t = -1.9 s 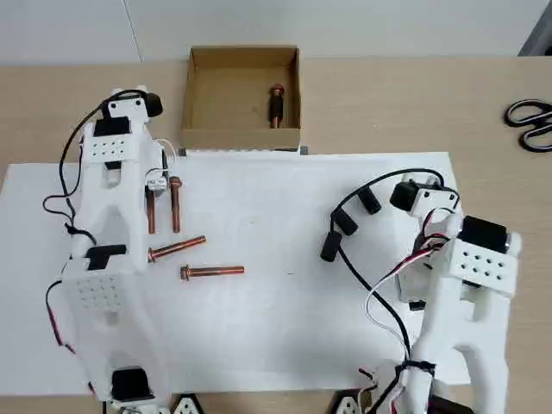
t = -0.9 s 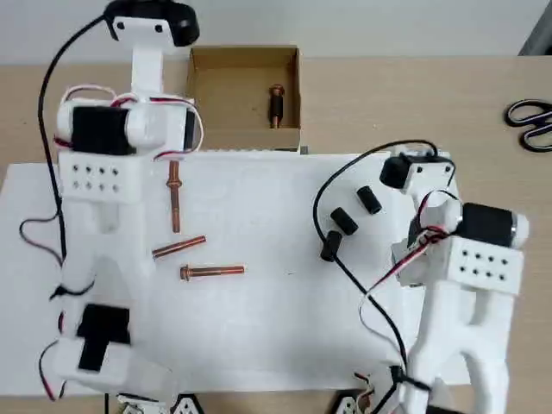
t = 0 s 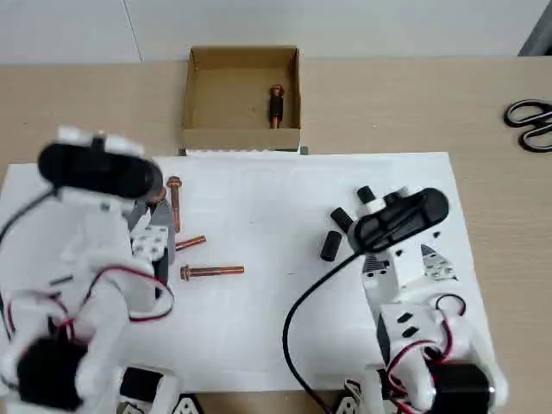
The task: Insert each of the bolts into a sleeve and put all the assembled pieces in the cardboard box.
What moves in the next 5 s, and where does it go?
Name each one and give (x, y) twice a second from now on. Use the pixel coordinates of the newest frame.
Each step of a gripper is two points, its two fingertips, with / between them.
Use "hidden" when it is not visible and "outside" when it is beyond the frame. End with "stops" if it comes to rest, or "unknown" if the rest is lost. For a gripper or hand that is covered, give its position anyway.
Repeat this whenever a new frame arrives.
copper bolt: (156, 210) (160, 214) (171, 221) (193, 230) (215, 239) (228, 246) (230, 249) (234, 252) (242, 258) (247, 263) (254, 265)
black sleeve: hidden hidden (288, 251) (274, 258) (261, 266) (252, 270) (251, 268) (250, 268) (252, 266) stops
left gripper: (149, 202)/(164, 201) (143, 210)/(161, 207) (148, 218)/(167, 213) (170, 225)/(188, 221) (191, 231)/(210, 228) (205, 237)/(224, 234) (208, 240)/(227, 238) (214, 243)/(232, 242) (222, 248)/(240, 248) (229, 253)/(246, 253) (234, 253)/(256, 268)
right gripper: (379, 237)/(402, 236) (323, 247)/(341, 240) (283, 256)/(299, 244) (269, 263)/(284, 252) (254, 271)/(270, 259) (245, 274)/(261, 262) (243, 273)/(259, 260) (243, 272)/(259, 259) (246, 269)/(258, 255) (245, 266)/(257, 251) (248, 263)/(260, 246)

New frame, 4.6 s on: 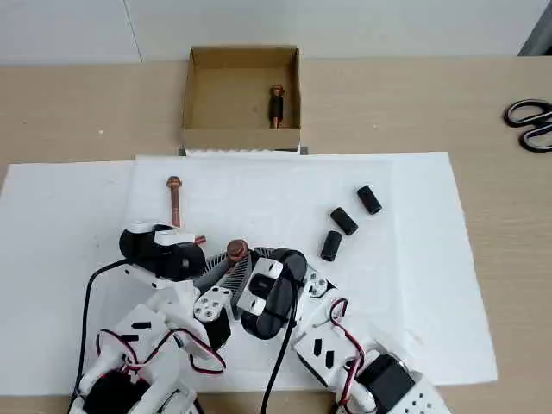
copper bolt: (248, 264) (256, 266) (255, 269) (280, 258) (310, 244) hidden (290, 125) (270, 84) (261, 92) hidden (262, 110)
black sleeve: (251, 267) (256, 267) (255, 269) (280, 257) (310, 243) hidden (289, 121) (269, 81) (260, 90) hidden (262, 114)
left gripper: (230, 254)/(248, 254) (235, 253)/(258, 271) (222, 248)/(252, 269) (182, 241)/(211, 247) (156, 250)/(166, 251) (156, 261)/(166, 261) stops
right gripper: (245, 266)/(257, 250) (249, 262)/(261, 245) (247, 266)/(259, 249) (271, 255)/(286, 242) (306, 236)/(325, 228) (309, 192)/(327, 186) (282, 124)/(297, 119) (263, 83)/(277, 79) (254, 94)/(269, 89) (254, 100)/(273, 94) (261, 112)/(282, 106)

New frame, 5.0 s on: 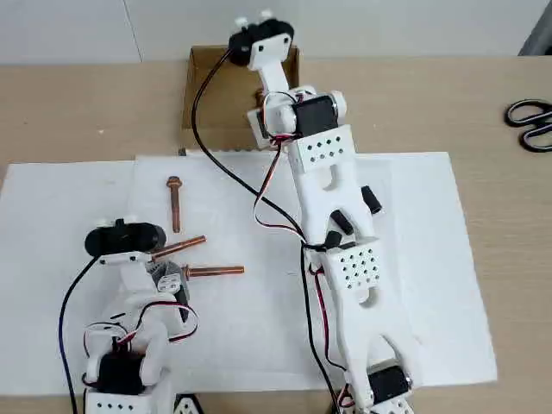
black sleeve: (331, 246) (331, 246) hidden hidden hidden (331, 246) (330, 246) (330, 246) (330, 232) (332, 208) (347, 213)
left gripper: (156, 261)/(166, 261) (156, 261)/(166, 261) (156, 261)/(166, 261) (156, 261)/(166, 261) (156, 261)/(166, 261) (156, 261)/(166, 261) (156, 261)/(166, 261) (156, 261)/(166, 261) (155, 252)/(164, 252) (152, 237)/(161, 236) (153, 214)/(164, 213)
right gripper: (261, 112)/(282, 106) (268, 135)/(289, 130) (283, 204)/(306, 201) (290, 217)/(318, 213) (302, 232)/(332, 228) (311, 242)/(339, 239) (315, 243)/(339, 242) (319, 244)/(338, 246) (322, 230)/(338, 233) (324, 204)/(340, 208) (339, 208)/(355, 213)

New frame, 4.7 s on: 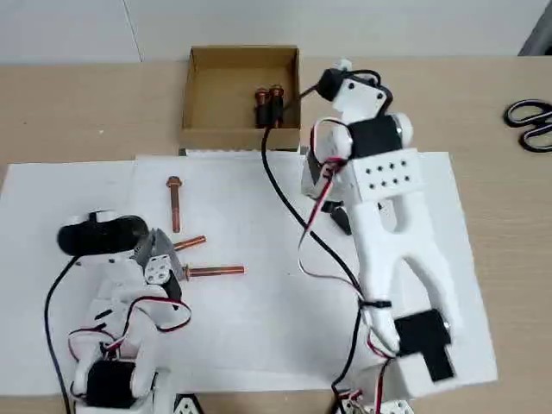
copper bolt: (175, 204) (175, 204) (175, 204) (175, 204) (175, 204) (175, 204) (175, 204) (175, 204) (176, 204) (171, 196) (150, 166)
black sleeve: (332, 198) (357, 223) (381, 248) (396, 263) (398, 263) (399, 264) (399, 264) (399, 264) (399, 264) (399, 264) (391, 258)
left gripper: (151, 230)/(160, 229) (154, 202)/(166, 202) (156, 175)/(173, 174) (158, 163)/(178, 163) (160, 177)/(180, 177) (162, 190)/(183, 190) (163, 194)/(185, 194) (166, 195)/(186, 195) (169, 194)/(183, 194) (166, 185)/(176, 185) (143, 153)/(156, 152)
right gripper: (324, 194)/(341, 198) (349, 218)/(365, 223) (373, 242)/(390, 249) (389, 256)/(405, 265) (390, 257)/(406, 265) (391, 257)/(407, 266) (392, 257)/(408, 266) (392, 257)/(408, 266) (392, 257)/(408, 266) (392, 257)/(408, 266) (381, 254)/(400, 259)

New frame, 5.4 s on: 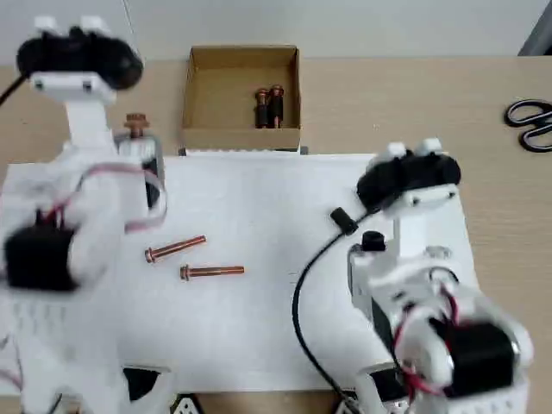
copper bolt: (136, 150) (130, 200) (147, 218) (192, 217) (233, 231) (240, 237) (241, 237) (243, 243) (247, 256) stops
black sleeve: (373, 248) (363, 261) (319, 254) (270, 259) (258, 267) (259, 267) (260, 266) (263, 265) (264, 266) (260, 269) (260, 269)
left gripper: (129, 136)/(144, 136) (118, 190)/(137, 186) (127, 208)/(149, 200) (170, 206)/(193, 199) (213, 217)/(236, 213) (221, 221)/(243, 217) (222, 223)/(244, 218) (222, 230)/(245, 227) (226, 245)/(250, 244) (230, 248)/(254, 251) (228, 242)/(252, 246)
right gripper: (360, 248)/(386, 247) (351, 262)/(376, 258) (309, 255)/(331, 246) (261, 265)/(279, 250) (249, 273)/(266, 256) (250, 273)/(266, 255) (251, 272)/(267, 254) (254, 270)/(268, 253) (254, 270)/(269, 253) (251, 274)/(267, 257) (251, 274)/(267, 257)

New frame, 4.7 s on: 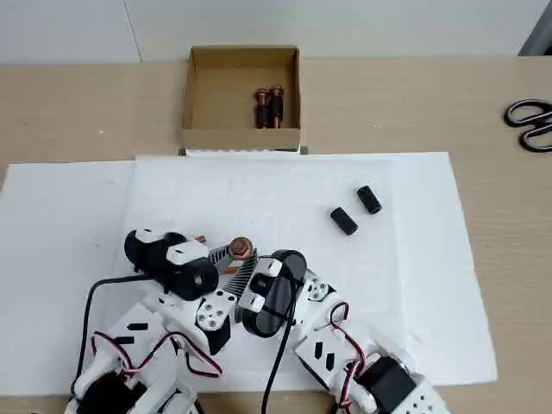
copper bolt: (251, 262) (247, 256) (244, 254) (222, 235) (228, 243) (235, 250) (238, 251) (244, 252) (248, 259) (256, 273) (257, 277)
left gripper: (230, 247)/(254, 251) (227, 239)/(250, 243) (226, 237)/(249, 241) (202, 222)/(225, 219) (208, 230)/(231, 227) (215, 238)/(238, 236) (218, 240)/(240, 237) (225, 240)/(247, 239) (229, 247)/(251, 247) (238, 263)/(257, 267) (240, 267)/(259, 271)

